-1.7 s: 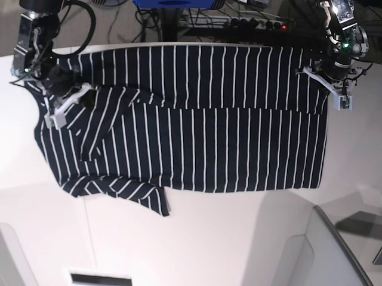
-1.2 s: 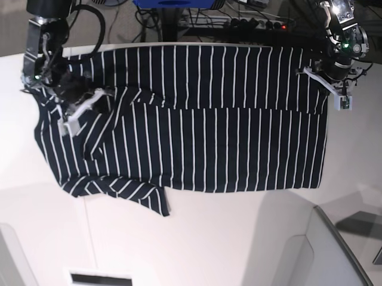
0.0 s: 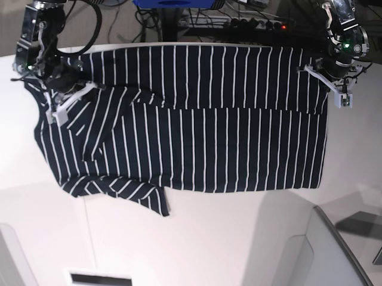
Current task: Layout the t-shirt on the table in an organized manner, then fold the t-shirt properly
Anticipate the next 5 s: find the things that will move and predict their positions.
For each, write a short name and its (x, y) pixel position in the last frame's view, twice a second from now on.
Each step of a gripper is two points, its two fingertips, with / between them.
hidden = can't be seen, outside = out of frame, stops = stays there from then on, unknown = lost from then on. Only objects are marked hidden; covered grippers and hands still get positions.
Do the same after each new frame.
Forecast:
robot's left gripper: (322, 88)/(322, 88) (322, 88)/(322, 88) (323, 88)/(323, 88) (325, 86)/(325, 86) (324, 86)/(324, 86) (325, 86)/(325, 86) (341, 85)/(341, 85) (355, 90)/(355, 90) stops
robot's right gripper: (97, 102)/(97, 102) (97, 98)/(97, 98) (120, 104)/(119, 104) (129, 133)/(128, 133) (148, 182)/(148, 182) (130, 123)/(130, 123) (128, 128)/(128, 127) (51, 191)/(45, 188) (65, 174)/(46, 167) (65, 164)/(64, 164) (63, 158)/(62, 158)

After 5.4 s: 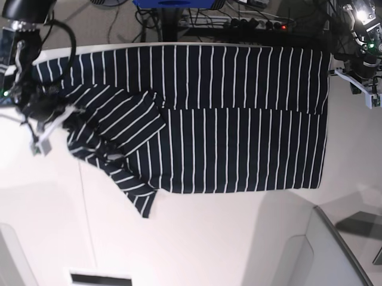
robot's left gripper: (354, 90)/(354, 90) (354, 90)/(354, 90) (355, 89)/(355, 89) (352, 85)/(352, 85) (360, 102)/(360, 102) (364, 102)/(364, 102) (364, 103)/(364, 103) (364, 102)/(364, 102) (364, 103)/(364, 103) (361, 135)/(352, 137) (340, 139)/(324, 145)
robot's right gripper: (78, 129)/(77, 129) (88, 148)/(67, 149) (79, 156)/(65, 153) (80, 155)/(70, 152) (77, 159)/(77, 159) (71, 158)/(71, 158) (79, 164)/(62, 158) (80, 163)/(64, 156) (73, 155)/(72, 155) stops

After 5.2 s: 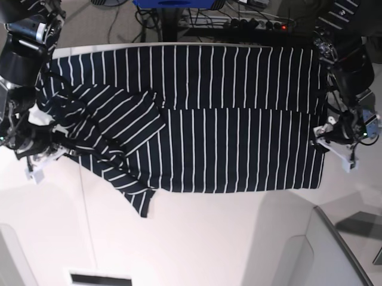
robot's left gripper: (332, 139)/(315, 144) (322, 141)/(321, 141) (338, 138)/(337, 138) (333, 114)/(333, 114) (357, 124)/(328, 123) (338, 147)/(325, 146) (342, 152)/(320, 152) (334, 161)/(311, 159) (319, 159)/(319, 159) (335, 159)/(333, 159) (355, 164)/(333, 164)

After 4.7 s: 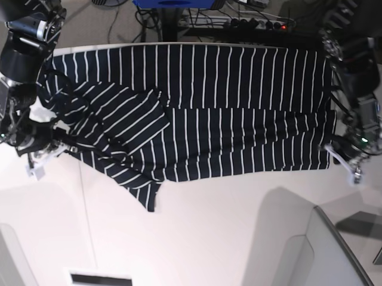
navy striped t-shirt: (190, 113) (190, 113) (190, 113) (190, 113) (190, 113) (190, 113) (190, 113) (190, 114) (191, 117) (191, 128) (191, 128)
robot's left gripper: (342, 160)/(337, 160) (353, 152)/(327, 155) (339, 151)/(313, 154) (339, 154)/(315, 158) (336, 162)/(313, 166) (343, 147)/(320, 152) (333, 151)/(310, 155) (319, 155)/(313, 157) (319, 174)/(318, 174) (329, 188)/(328, 188) (334, 195)/(334, 195)
robot's right gripper: (75, 151)/(74, 151) (75, 151)/(74, 151) (74, 151)/(74, 151) (74, 151)/(74, 151) (74, 151)/(74, 151) (74, 151)/(74, 151) (74, 151)/(73, 151) (74, 151)/(73, 151) (73, 155)/(73, 155) (62, 188)/(61, 188) (57, 186)/(57, 185)

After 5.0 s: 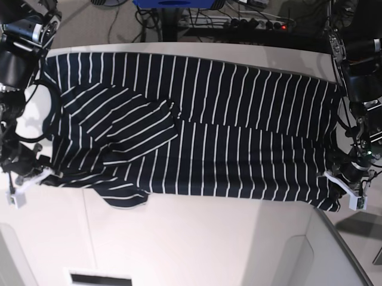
navy striped t-shirt: (191, 128) (188, 118) (185, 111) (185, 111) (186, 111) (186, 111) (185, 111) (186, 108) (187, 105) stops
robot's left gripper: (334, 195)/(334, 195) (335, 169)/(334, 169) (320, 133)/(319, 133) (352, 134)/(322, 134) outside/(363, 125) (379, 117)/(350, 122) (353, 104)/(328, 105) (347, 113)/(346, 113) (349, 115)/(349, 115) stops
robot's right gripper: (57, 186)/(57, 185) (61, 165)/(61, 165) (75, 134)/(68, 133) (72, 184)/(54, 181) (91, 173)/(74, 169) (95, 167)/(95, 167) (98, 188)/(97, 188) (82, 167)/(81, 167) (85, 118)/(84, 118) (92, 97)/(91, 97) (111, 104)/(110, 104)

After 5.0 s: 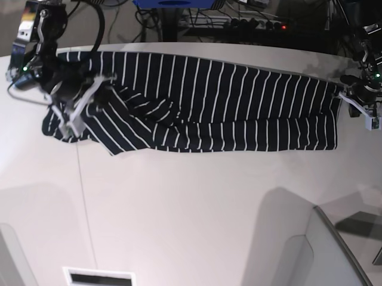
robot's left gripper: (351, 114)/(351, 114) (345, 114)/(344, 114) (344, 114)/(344, 114) (344, 114)/(344, 114) (344, 114)/(344, 114) (344, 116)/(344, 116) (336, 110)/(336, 110) (344, 117)/(344, 117) (351, 118)/(350, 118) (359, 121)/(359, 121) (356, 115)/(356, 115)
robot's right gripper: (111, 104)/(110, 104) (102, 105)/(101, 105) (102, 108)/(102, 108) (99, 138)/(98, 138) (101, 123)/(101, 124) (113, 124)/(112, 124) (109, 94)/(108, 94) (110, 81)/(109, 81) (114, 77)/(94, 76) (104, 144)/(104, 144) (138, 117)/(138, 117)

